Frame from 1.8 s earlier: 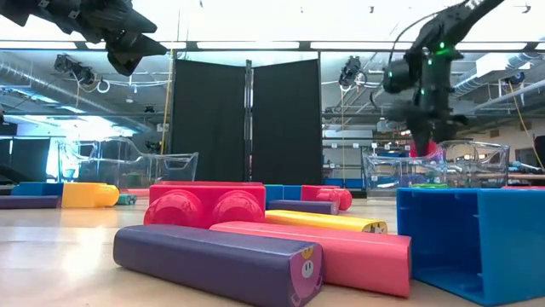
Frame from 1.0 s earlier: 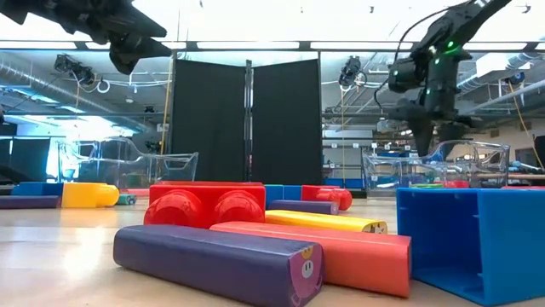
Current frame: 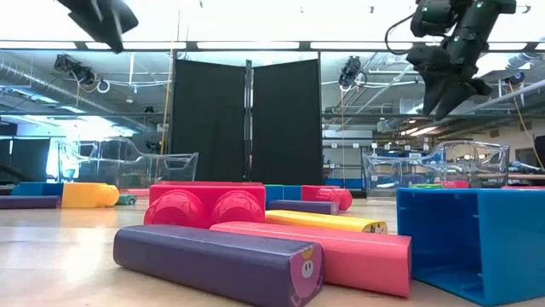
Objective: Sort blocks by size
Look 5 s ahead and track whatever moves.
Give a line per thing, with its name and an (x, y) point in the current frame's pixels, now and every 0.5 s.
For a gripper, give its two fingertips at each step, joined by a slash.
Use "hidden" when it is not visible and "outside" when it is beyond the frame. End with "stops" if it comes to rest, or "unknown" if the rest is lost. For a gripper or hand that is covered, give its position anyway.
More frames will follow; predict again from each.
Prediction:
green building block: hidden hidden hidden hidden hidden hidden (186, 69) (239, 56) (305, 39) (317, 33) (318, 34)
robot's left gripper: (122, 51)/(101, 28) (8, 65)/outside outside outside outside outside (144, 103)/(140, 97) (276, 57)/(284, 51) (311, 52)/(316, 42) (326, 47)/(329, 35) (325, 47)/(327, 34)
robot's right gripper: (425, 114)/(436, 120) (426, 114)/(435, 119) (426, 114)/(435, 119) (426, 114)/(435, 119) (423, 114)/(432, 119) (424, 114)/(432, 119) (418, 108)/(425, 115) (389, 67)/(394, 79) (345, 4)/(347, 22) (316, 16)/(320, 46) (314, 20)/(318, 43)

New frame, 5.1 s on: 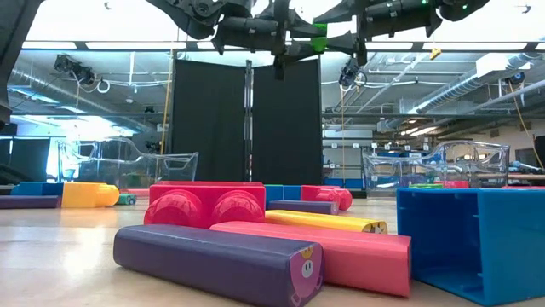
green building block: (318, 34) (322, 29) (323, 29) (323, 30) (332, 37) (361, 69) (399, 124) (412, 158) (410, 165) (410, 167) (393, 191)
robot's left gripper: (325, 47)/(327, 34) (330, 37)/(331, 22) (331, 35)/(333, 20) (330, 39)/(333, 22) (327, 46)/(331, 22) (305, 61)/(306, 38) (277, 84)/(283, 69) (276, 85)/(283, 70) (276, 85)/(283, 71) (276, 85)/(283, 71) (273, 88)/(282, 77)
robot's right gripper: (314, 20)/(318, 41) (313, 10)/(314, 30) (307, 13)/(308, 28) (307, 13)/(308, 28) (311, 18)/(313, 33) (341, 72)/(349, 82) (382, 136)/(396, 142) (396, 169)/(411, 173) (395, 169)/(411, 172) (397, 169)/(414, 172) (393, 166)/(417, 170)

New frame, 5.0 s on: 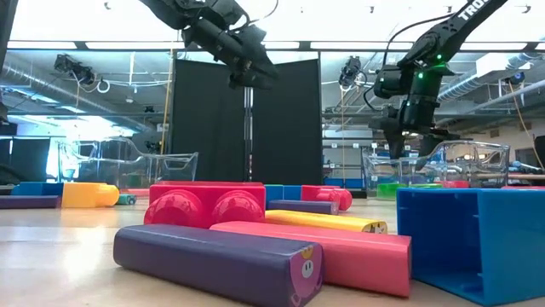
red two-stud building block: (206, 210) (206, 210) (206, 210) (206, 210) (206, 210) (206, 210) (206, 210) (206, 210) (203, 200) (200, 187) (197, 175)
long purple block with a face: (218, 263) (218, 263) (218, 263) (218, 263) (218, 263) (218, 263) (218, 263) (218, 263) (214, 264) (209, 266) (204, 267)
robot's left gripper: (273, 88)/(282, 77) (270, 93)/(278, 85) (231, 75)/(243, 67) (155, 63)/(173, 54) (73, 46)/(100, 34) (21, 82)/(50, 72) (136, 81)/(144, 49) (213, 124)/(207, 105) (226, 160)/(217, 137) (211, 230)/(190, 229) (190, 205)/(178, 204)
robot's right gripper: (393, 166)/(417, 170) (390, 120)/(413, 129) (400, 96)/(420, 106) (413, 87)/(429, 98) (413, 82)/(427, 94) stops

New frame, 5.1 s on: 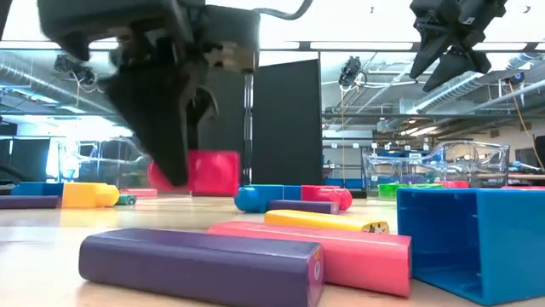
red two-stud building block: (196, 172) (278, 99) (330, 59) (333, 36) (337, 21) (339, 19) (345, 35) (362, 71) (402, 116) (426, 150) (426, 166)
robot's left gripper: (192, 181)/(182, 178) (300, 95)/(306, 84) (331, 61)/(331, 61) (336, 34)/(337, 32) (340, 15)/(340, 13) (341, 11)/(341, 10) (337, 26)/(340, 14) (311, 51)/(315, 40) (302, 66)/(307, 60) (298, 73)/(302, 69) (295, 78)/(299, 75)
robot's right gripper: (412, 78)/(425, 91) (414, 77)/(425, 90) (397, 53)/(409, 68) (340, 17)/(347, 37) (326, 12)/(334, 34) (322, 12)/(326, 22) (323, 19)/(327, 27) (347, 73)/(354, 79) (392, 132)/(403, 136) (408, 158)/(430, 161) (408, 136)/(429, 141)

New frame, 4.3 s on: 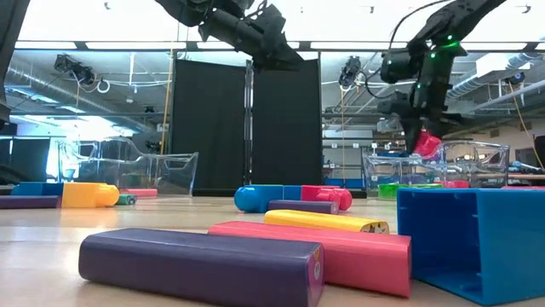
red two-stud building block: (427, 143) (426, 159) (425, 175) (425, 191) stops
robot's left gripper: (301, 67)/(305, 63) (295, 78)/(299, 75) (295, 78)/(299, 78) (280, 75)/(285, 72) (250, 61)/(255, 53) (242, 43)/(247, 29) (238, 33)/(241, 16) (239, 32)/(242, 15) stops
robot's right gripper: (410, 155)/(423, 157) (407, 151)/(431, 155) (408, 109)/(428, 117) (408, 77)/(419, 90) (443, 80)/(439, 91) (472, 112)/(463, 120) (517, 162)/(496, 163) outside/(512, 186) outside/(527, 214) outside/(532, 226) outside/(541, 227)

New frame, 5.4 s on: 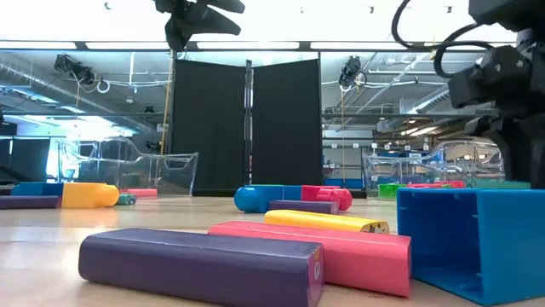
long teal block: (506, 187) (422, 126) (337, 65) (268, 17) (259, 22) (255, 29) (257, 30) (247, 42) (218, 75) (146, 139) (125, 173)
robot's left gripper: (240, 29)/(244, 11) (241, 28)/(245, 10) (244, 33)/(252, 16) (250, 15)/outside (250, 28)/(256, 10) (259, 36)/(265, 20) (260, 30)/(262, 25) (261, 28)/(263, 23) (222, 74)/(225, 70) (153, 142)/(157, 142) (136, 174)/(141, 175)
robot's right gripper: (540, 199)/(522, 198) (454, 124)/(447, 129) (326, 29)/(329, 36) (263, 27)/(270, 32) (254, 30)/(262, 34) (254, 36)/(261, 40) (256, 38)/(263, 42) (253, 38)/(266, 45) (299, 54)/(314, 61) (314, 73)/(330, 78) (308, 75)/(326, 82)

